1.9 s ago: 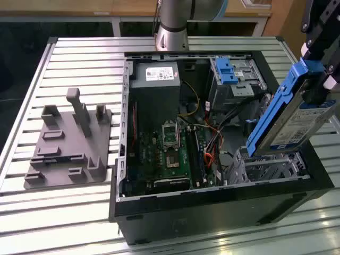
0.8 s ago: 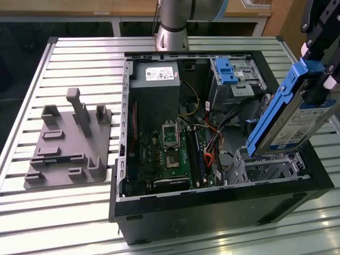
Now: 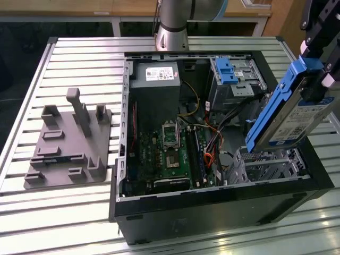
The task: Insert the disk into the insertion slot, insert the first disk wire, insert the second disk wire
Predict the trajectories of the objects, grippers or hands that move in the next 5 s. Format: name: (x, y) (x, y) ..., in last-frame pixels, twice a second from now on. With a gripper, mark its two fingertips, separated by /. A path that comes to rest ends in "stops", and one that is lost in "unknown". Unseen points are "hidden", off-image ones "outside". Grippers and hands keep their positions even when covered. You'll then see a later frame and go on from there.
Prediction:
hard disk in blue caddy: (297, 107) (297, 106) (297, 105) (297, 104) (298, 103) (299, 103) (299, 104) (300, 104) (301, 104) stops
gripper: (292, 72)/(303, 85) (291, 70)/(301, 83) (291, 70)/(301, 83) (292, 69)/(302, 83) (292, 69)/(303, 83) (294, 70)/(304, 83) (294, 70)/(304, 83) (294, 69)/(305, 83) (296, 70)/(306, 83) stops

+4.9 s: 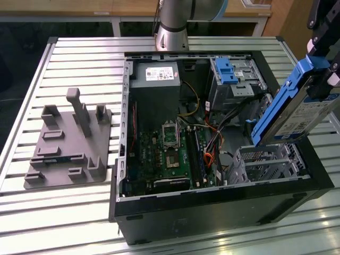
hard disk in blue caddy: (303, 104) (301, 103) (299, 104) (298, 106) (296, 109) (295, 111) (294, 112) (293, 114) (291, 115) (290, 116) (289, 117)
gripper: (298, 69)/(308, 82) (296, 69)/(305, 82) (294, 71)/(304, 84) (293, 74)/(303, 86) (292, 76)/(301, 88) (290, 78)/(300, 91) (289, 80)/(299, 92) (288, 81)/(298, 93) (287, 82)/(296, 94) (286, 83)/(295, 95) (285, 85)/(294, 97)

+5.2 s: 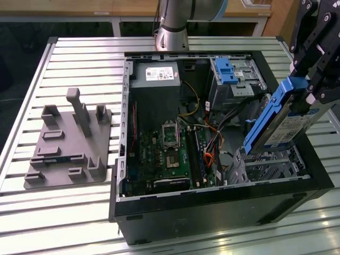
hard disk in blue caddy: (288, 117) (287, 119) (287, 120) (286, 121) (285, 123) (284, 124) (283, 126) stops
gripper: (285, 85)/(294, 97) (284, 87)/(293, 99) (283, 88)/(292, 100) (283, 89)/(292, 101) (282, 91)/(291, 103) (282, 92)/(290, 104) (281, 94)/(289, 105) stops

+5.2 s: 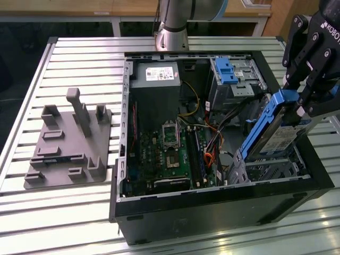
hard disk in blue caddy: (282, 127) (281, 129) (280, 130) (278, 133) (277, 136) (275, 138) (269, 146) (263, 154) (257, 162) (255, 166) (255, 166)
gripper: (280, 95)/(288, 107) (279, 96)/(287, 108) (278, 98)/(286, 110) (277, 101)/(284, 113) (275, 105)/(282, 116) (273, 108)/(281, 119) (272, 110)/(279, 121) (271, 107)/(281, 124) stops

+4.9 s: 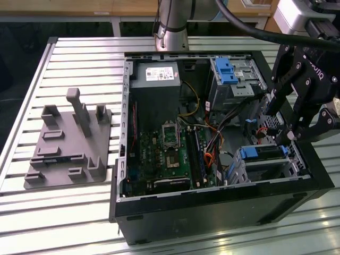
gripper: (270, 106)/(282, 125) (270, 106)/(282, 125) (270, 104)/(282, 123) (274, 102)/(287, 120) (278, 103)/(291, 122) (280, 104)/(292, 122) (282, 105)/(295, 122) (281, 103)/(293, 119) (278, 101)/(290, 117) (275, 100)/(286, 115) (273, 101)/(284, 116)

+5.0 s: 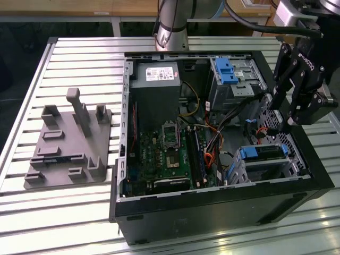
gripper: (273, 101)/(284, 116) (273, 104)/(284, 119) (273, 108)/(282, 120) (273, 112)/(279, 120) stops

